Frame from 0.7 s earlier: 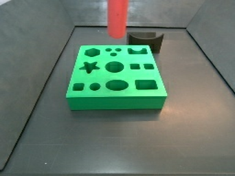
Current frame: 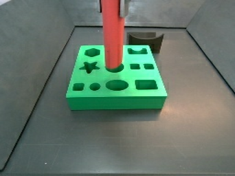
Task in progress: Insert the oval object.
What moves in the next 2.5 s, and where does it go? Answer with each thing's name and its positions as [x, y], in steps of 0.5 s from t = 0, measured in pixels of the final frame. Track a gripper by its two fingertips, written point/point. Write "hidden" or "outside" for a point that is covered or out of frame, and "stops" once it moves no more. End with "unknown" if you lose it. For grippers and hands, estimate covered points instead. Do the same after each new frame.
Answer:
red oval peg: [113, 32] [113, 40] [114, 46] [115, 51] [119, 59] [111, 69]
green shape board: [116, 78] [116, 78] [116, 78] [116, 78] [117, 79] [112, 83]
robot gripper: [123, 17]/[101, 12] [119, 33]/[105, 25] [116, 43]/[110, 32] [113, 50]/[115, 37] [117, 56]/[119, 43] [107, 70]/[109, 56]

